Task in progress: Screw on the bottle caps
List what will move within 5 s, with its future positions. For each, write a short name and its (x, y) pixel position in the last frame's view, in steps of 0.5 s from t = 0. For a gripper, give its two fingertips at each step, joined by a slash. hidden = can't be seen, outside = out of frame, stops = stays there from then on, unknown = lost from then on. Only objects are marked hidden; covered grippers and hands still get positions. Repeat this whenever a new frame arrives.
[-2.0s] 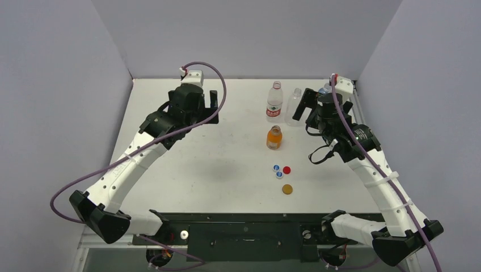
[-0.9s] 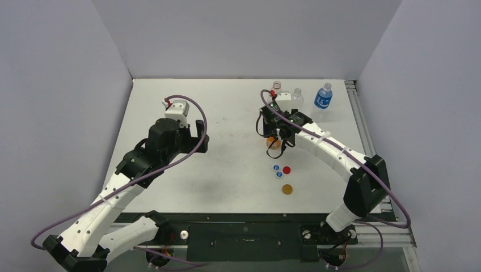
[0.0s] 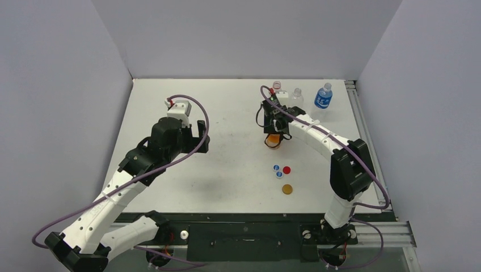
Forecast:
orange juice bottle: (274, 137) (269, 138) (256, 140) (243, 148) (241, 147) (240, 146) (233, 141) (220, 138) (216, 141) stops
robot's left gripper: (186, 136)/(209, 138) (197, 136)/(218, 140) (222, 131)/(237, 148) (237, 142)/(246, 165) (238, 140)/(247, 163) (241, 144)/(247, 158) (236, 141)/(244, 154) (214, 139)/(225, 148) (212, 142)/(223, 152) stops
robot's right gripper: (270, 129)/(279, 130) (270, 131)/(277, 132) (255, 134)/(262, 134) (247, 140)/(254, 140) (247, 138)/(253, 139) (247, 139)/(254, 139) (257, 127)/(275, 130) (287, 146)/(304, 152) (282, 179)/(296, 182) (278, 186)/(290, 188) (278, 187)/(289, 189)

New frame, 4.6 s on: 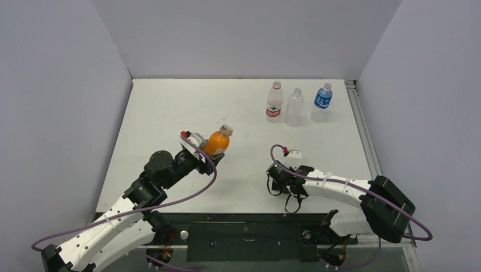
orange juice bottle: (218, 141) (219, 142) (221, 143) (226, 148) (236, 161) (237, 163) (238, 166) (240, 168) (238, 164) (237, 156) (235, 148)
gold bottle cap: hidden hidden hidden hidden (260, 146) (254, 152) (253, 157) (253, 160) (250, 157) (246, 150) (244, 143)
robot's left gripper: (213, 142)/(223, 152) (214, 143)/(224, 152) (215, 143)/(225, 153) (222, 147)/(230, 159) (234, 159)/(238, 173) (235, 161)/(238, 176) (238, 164)/(240, 179) (239, 167)/(241, 181) (238, 166)/(241, 180) (231, 152)/(238, 166) (226, 143)/(234, 155)
robot's right gripper: (277, 186)/(289, 188) (278, 187)/(288, 189) (281, 188)/(288, 190) (274, 154)/(280, 156) (259, 145)/(262, 145) (252, 155)/(254, 154) (251, 160)/(254, 158) (252, 163)/(255, 161) (249, 162)/(253, 160) (243, 149)/(248, 149) (240, 141)/(245, 144)

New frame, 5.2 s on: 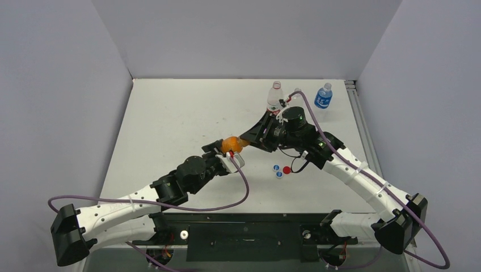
orange juice bottle: (234, 145) (237, 151) (240, 157) (242, 164) (243, 165) (243, 164) (242, 152) (240, 141) (238, 139) (241, 156) (243, 167)
gold bottle cap: (243, 141) (247, 145) (250, 150) (253, 155) (253, 157) (253, 156) (250, 144) (248, 135) (247, 134) (250, 149) (253, 159)
robot's left gripper: (226, 141)/(234, 153) (236, 137)/(245, 150) (238, 148)/(243, 161) (242, 164)/(243, 178) (243, 165)/(244, 179) (243, 164)/(244, 178) (238, 150)/(244, 164) (233, 136)/(243, 147) (232, 136)/(242, 147) (238, 153)/(243, 167) (242, 168)/(243, 182)
robot's right gripper: (241, 138)/(245, 142) (237, 131)/(252, 141) (252, 141)/(269, 136) (251, 160)/(260, 150) (251, 161)/(256, 153) (251, 159)/(254, 155) (246, 147)/(252, 145) (246, 133)/(252, 136) (241, 133)/(256, 139) (253, 144)/(267, 137) (251, 166)/(259, 155)

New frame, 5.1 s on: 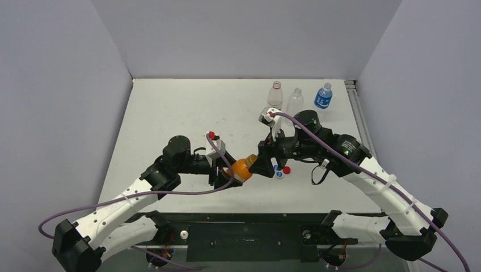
orange juice bottle: (243, 169) (243, 169) (241, 163) (242, 154) (246, 151) (239, 150) (241, 165) (242, 168) (239, 158) (236, 147) (238, 155)
gold bottle cap: (253, 161) (253, 161) (250, 155) (250, 148) (254, 148) (245, 143) (248, 156) (249, 159) (245, 150) (242, 139) (245, 146)
robot's left gripper: (243, 169)/(243, 183) (243, 170)/(243, 183) (241, 162)/(244, 176) (237, 150)/(245, 163) (238, 146)/(246, 158) (237, 150)/(241, 164) (243, 168)/(244, 181) (244, 170)/(244, 183) (239, 158)/(243, 171) (233, 145)/(240, 157) (237, 153)/(242, 166)
robot's right gripper: (249, 169)/(256, 158) (249, 167)/(254, 160) (247, 159)/(251, 155) (246, 148)/(251, 147) (244, 142)/(256, 144) (252, 141)/(266, 135) (247, 161)/(256, 150) (247, 163)/(251, 159) (245, 153)/(250, 151) (245, 153)/(245, 153) (250, 137)/(265, 136)

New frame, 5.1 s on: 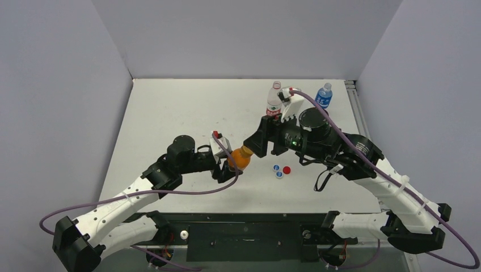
orange juice bottle: (240, 159) (240, 163) (240, 164) (240, 161) (240, 155) (240, 148) (240, 149) (237, 146) (231, 138) (226, 132) hidden
gold bottle cap: (247, 150) hidden hidden hidden hidden (247, 141) hidden hidden hidden hidden hidden
robot's left gripper: (239, 158)/(243, 171) (242, 163)/(244, 177) (242, 163)/(244, 177) (241, 159)/(245, 172) (237, 151)/(245, 164) (235, 145)/(243, 158) (238, 147)/(245, 160) (233, 141)/(247, 162) (208, 134)/(228, 146) (165, 104)/(192, 108) (160, 101)/(187, 107)
robot's right gripper: (244, 141)/(259, 136) (240, 152)/(253, 146) (240, 158)/(250, 152) (241, 153)/(247, 150) (244, 143)/(250, 144) (243, 143)/(259, 143) (240, 146)/(249, 145) (243, 143)/(251, 143) (260, 133)/(268, 134) (215, 123)/(222, 122) (184, 130)/(192, 128)

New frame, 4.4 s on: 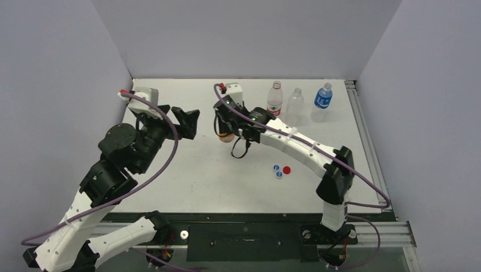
orange juice bottle: (226, 132) hidden hidden hidden hidden hidden hidden hidden (184, 147) stops
robot's left gripper: (171, 106)/(198, 111) (157, 101)/(184, 106) (165, 103)/(192, 109) (168, 103)/(195, 108) (169, 104)/(196, 109) (173, 102)/(200, 108) (176, 102)/(202, 108) (178, 102)/(205, 108) (179, 101)/(206, 107) (190, 106)/(215, 113) (216, 134)/(238, 140)
robot's right gripper: (223, 125)/(231, 124) (188, 128)/(195, 126) (179, 143)/(186, 140) (179, 145)/(186, 141) (178, 145)/(184, 141) (177, 147)/(184, 143) (173, 149)/(187, 141) (170, 146)/(187, 138) (181, 137)/(200, 129) (238, 134)/(258, 133) (292, 141)/(310, 148)

